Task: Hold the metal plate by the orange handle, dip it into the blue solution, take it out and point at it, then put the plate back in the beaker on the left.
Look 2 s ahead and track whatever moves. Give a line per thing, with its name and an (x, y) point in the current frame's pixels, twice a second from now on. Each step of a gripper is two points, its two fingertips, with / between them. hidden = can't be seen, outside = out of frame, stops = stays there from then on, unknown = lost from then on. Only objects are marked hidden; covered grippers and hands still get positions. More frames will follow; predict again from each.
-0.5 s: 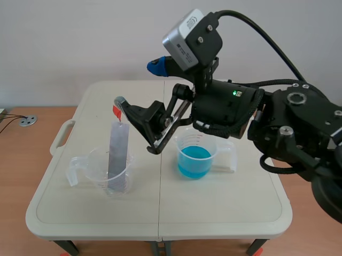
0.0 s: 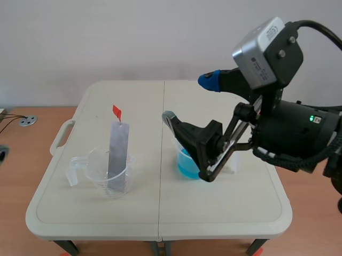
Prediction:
robot's left gripper: outside (4, 77)/(49, 120) (46, 66)/(84, 112) (55, 68)/(94, 110) (55, 69)/(94, 111)
robot's right gripper: (169, 115)/(201, 84) (197, 162)/(234, 127) (210, 162)/(249, 129) stops

